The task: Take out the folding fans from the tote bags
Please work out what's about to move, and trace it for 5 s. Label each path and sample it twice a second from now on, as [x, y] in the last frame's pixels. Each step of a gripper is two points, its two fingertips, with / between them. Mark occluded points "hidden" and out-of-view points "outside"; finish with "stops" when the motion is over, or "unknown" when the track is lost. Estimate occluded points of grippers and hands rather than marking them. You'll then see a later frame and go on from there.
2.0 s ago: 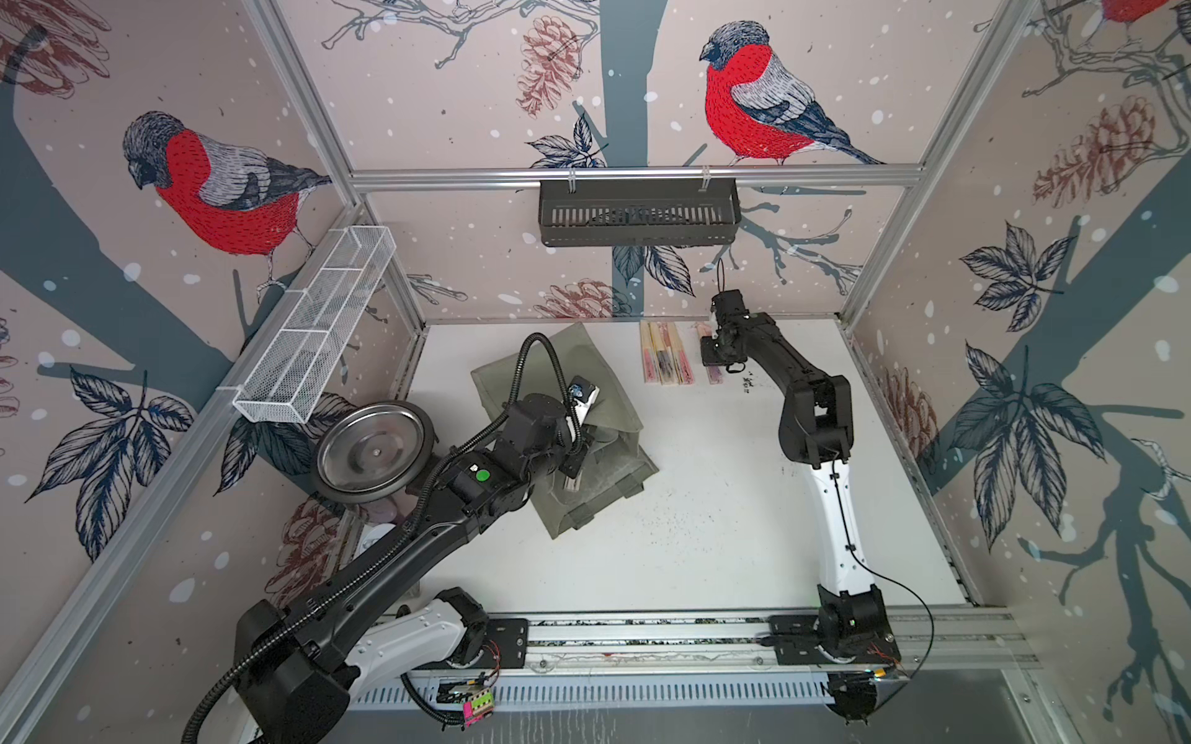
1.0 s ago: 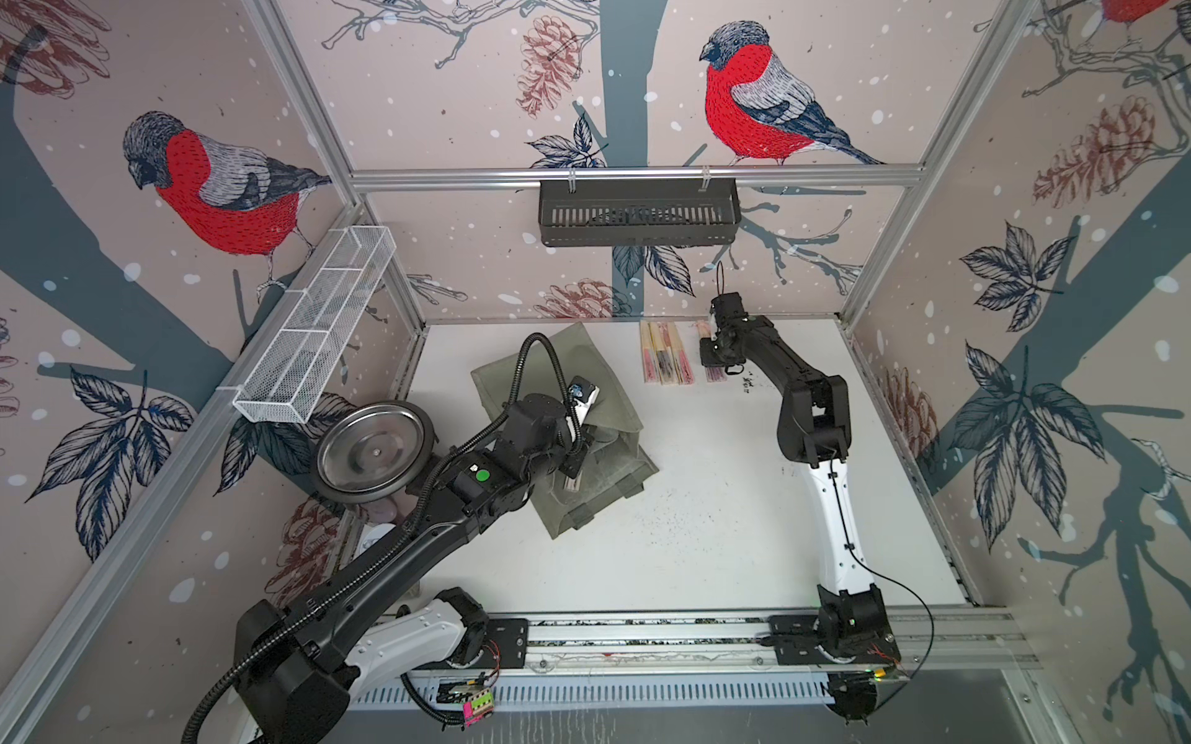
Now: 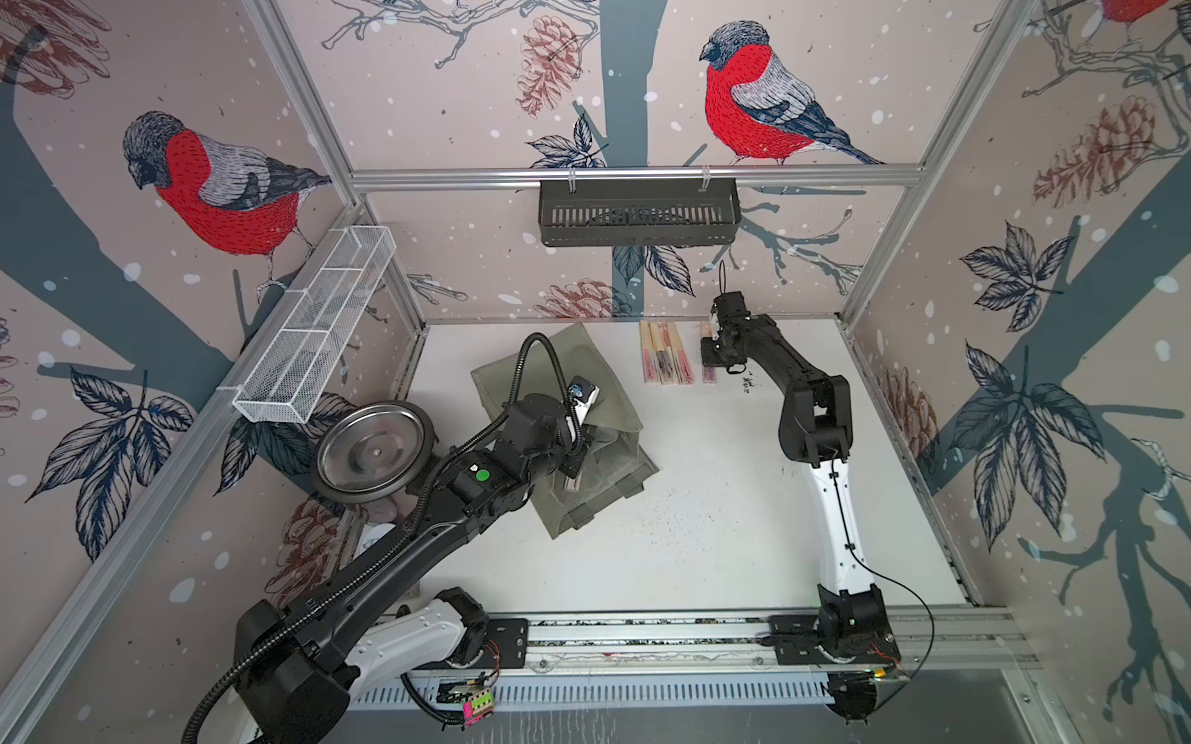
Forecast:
robot's right gripper: [710, 360]/[712, 360] [708, 350]/[718, 350] [699, 348]/[718, 350] [688, 348]/[702, 350] [680, 343]/[695, 346] [698, 376]/[713, 381] [639, 475]/[650, 476] [596, 483]/[606, 484] [585, 471]/[596, 474] [577, 465]/[587, 470] [571, 468]/[580, 473]

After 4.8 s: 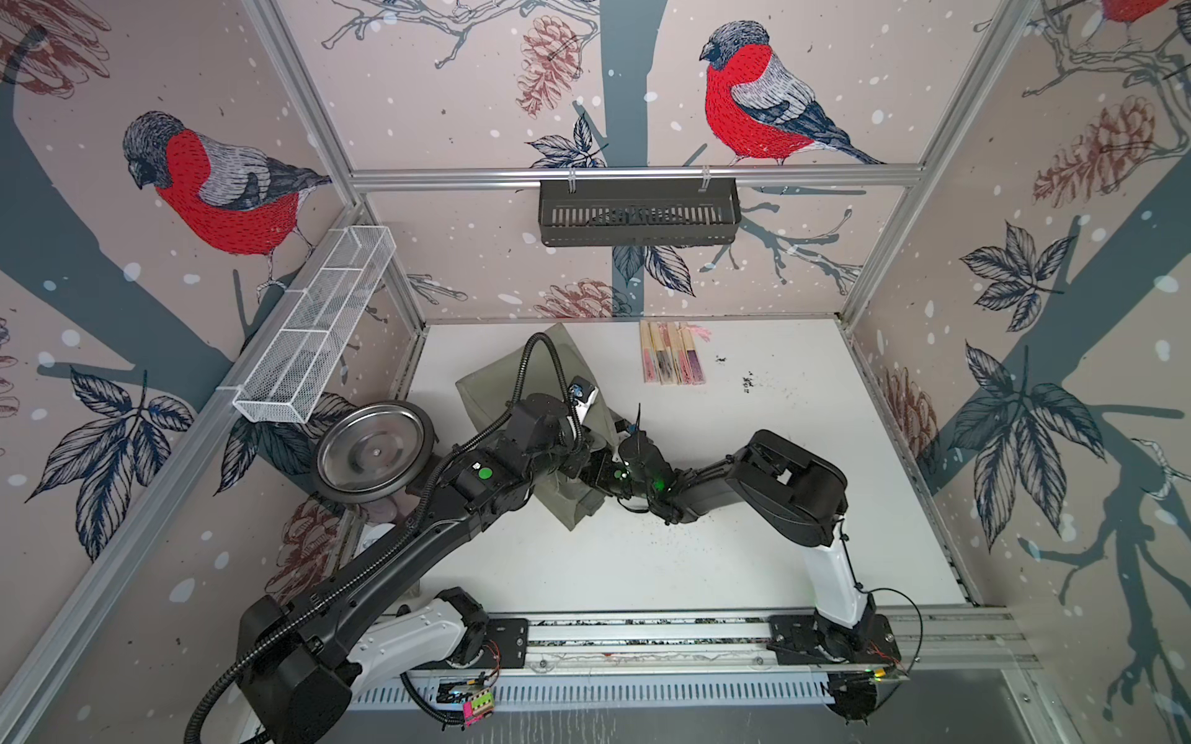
robot's right gripper: [571, 466]/[580, 471] [574, 479]/[586, 482] [591, 486]/[605, 483] [573, 485]/[588, 479] [581, 491]/[596, 483] [573, 486]/[590, 474] [572, 468]/[587, 462] [564, 451]/[575, 454] [561, 459]/[571, 466] [556, 457]/[566, 464] [552, 457]/[557, 462]

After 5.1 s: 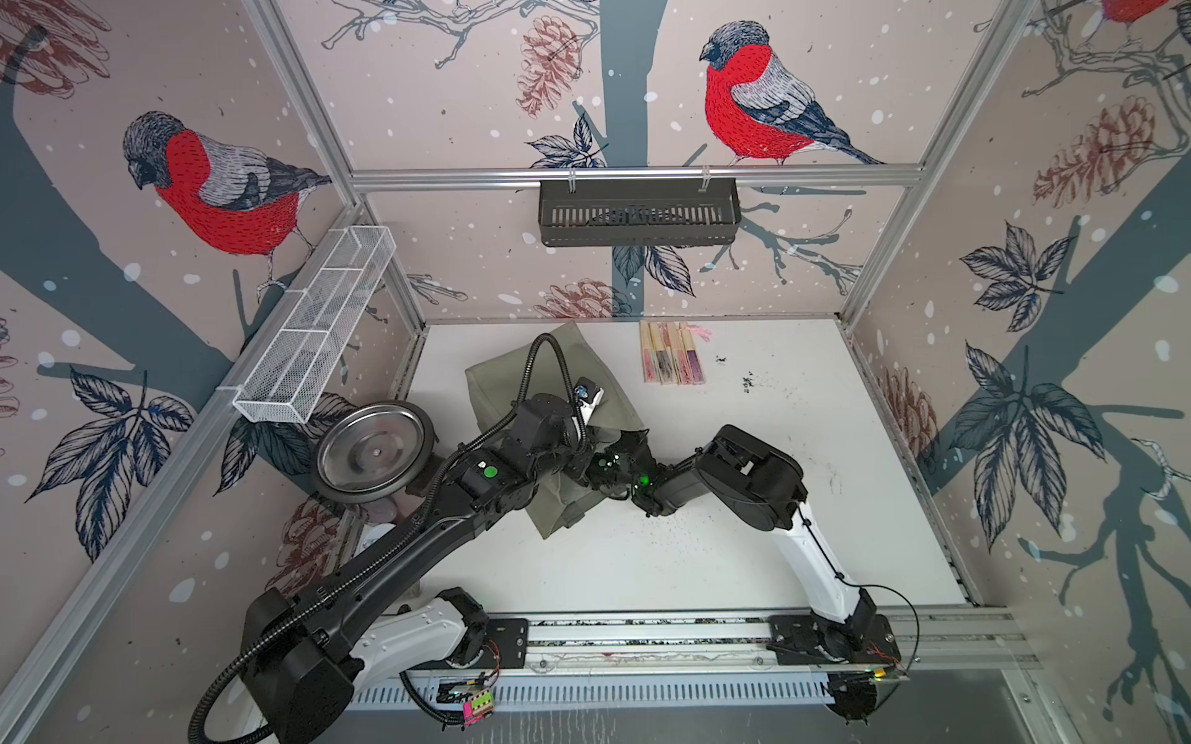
beige bamboo folding fan: hidden hidden hidden hidden [583, 468] [580, 472] [597, 495] [625, 524] [658, 513] [698, 439] [729, 366]
robot's right gripper: [550, 456]/[554, 461] [548, 453]/[553, 459] [553, 454]/[554, 456] [575, 467]/[577, 468] [582, 490]/[585, 493] [578, 491]/[581, 492] [604, 516]/[606, 517] [638, 552]/[640, 551] [670, 558]/[671, 556] [700, 474]/[702, 473] [727, 395]/[729, 396]

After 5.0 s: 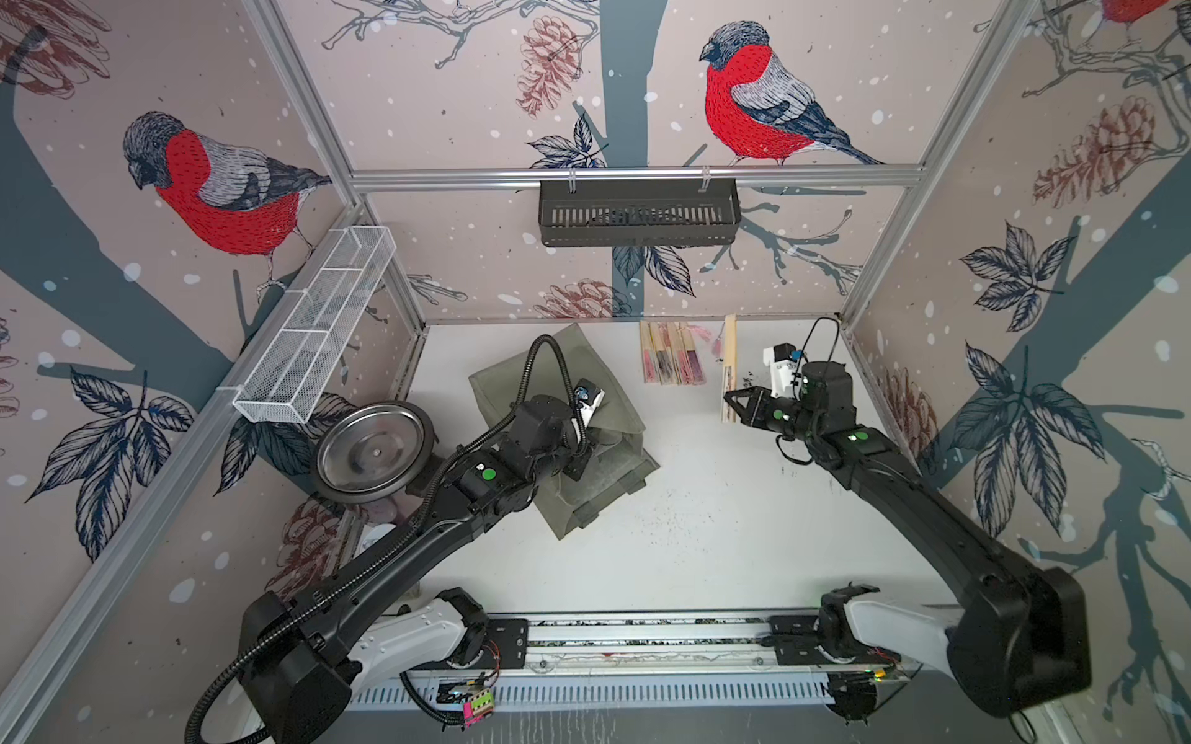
beige bamboo folding fan: [729, 366] [733, 337] [716, 342] [711, 353] stops
robot's right gripper: [727, 395]/[729, 396] [731, 356]/[733, 357] [713, 367]/[715, 368] [710, 371]/[712, 372] [711, 366]/[723, 372] [716, 387]/[729, 392] [701, 423]/[714, 426] [664, 475]/[671, 475] [624, 495]/[630, 495] [593, 491]/[599, 492] [572, 474]/[579, 476]

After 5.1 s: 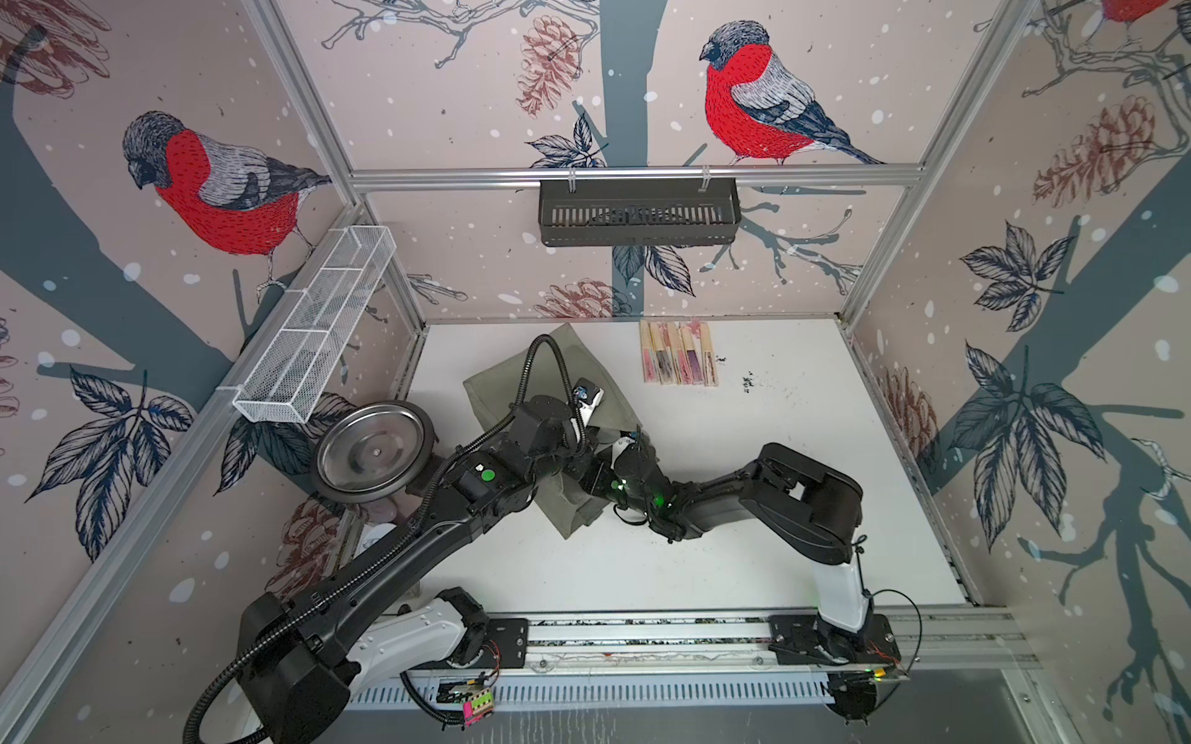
pink bamboo folding fan: hidden hidden hidden hidden [579, 458] [579, 459] [579, 458] [584, 463] [602, 484] [635, 513] [658, 521]
robot's right gripper: [572, 466]/[581, 469] [556, 447]/[563, 454] [539, 447]/[541, 449] [563, 457]/[565, 458] [590, 479]/[592, 481] [582, 477]/[589, 482] [573, 472]/[582, 478] [585, 483]/[588, 484] [604, 509]/[606, 510] [643, 536]/[645, 536] [672, 552]/[674, 550]

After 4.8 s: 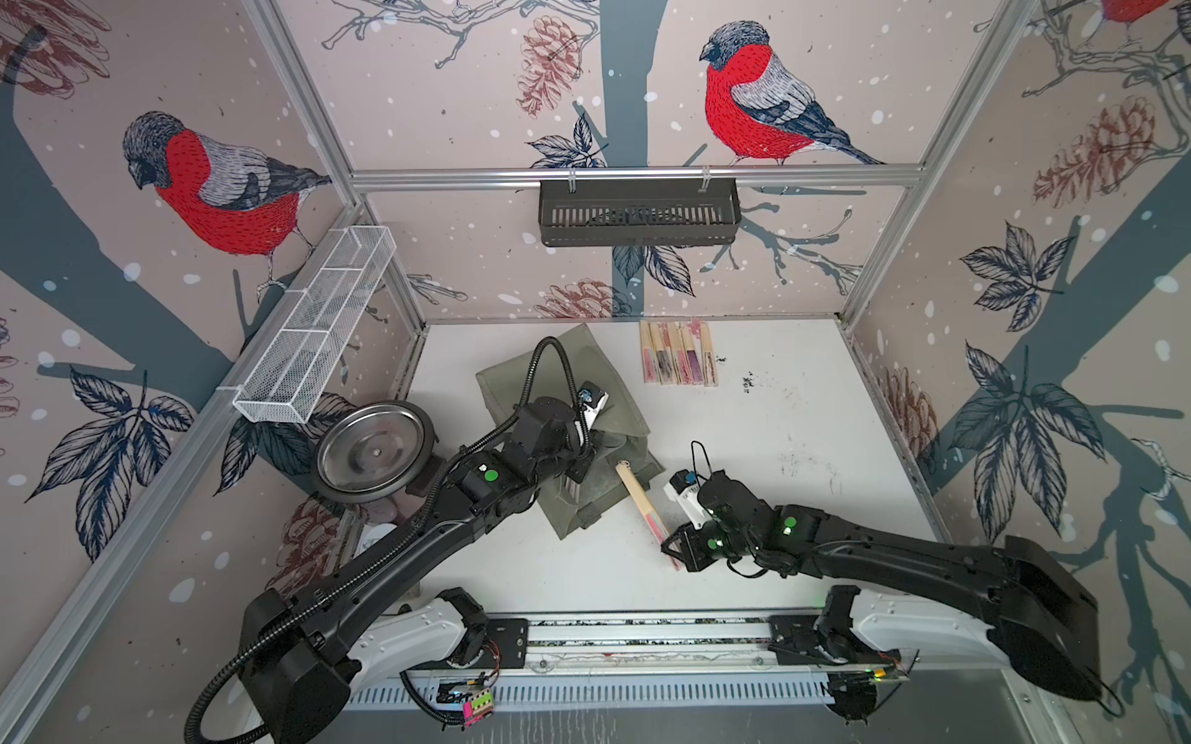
pink bamboo folding fan: [649, 515] [668, 528] [697, 494] [720, 432] [742, 370] [737, 353] [722, 353] stops
robot's right gripper: [664, 547]/[666, 546] [684, 564]/[686, 562] [704, 532]/[706, 530] [736, 436]/[739, 437] [747, 385]/[749, 386] [727, 367]/[729, 368] [716, 371]/[718, 372] [715, 368]/[724, 373] [734, 377]/[745, 383] [701, 440]/[712, 444] [660, 504]/[668, 504]

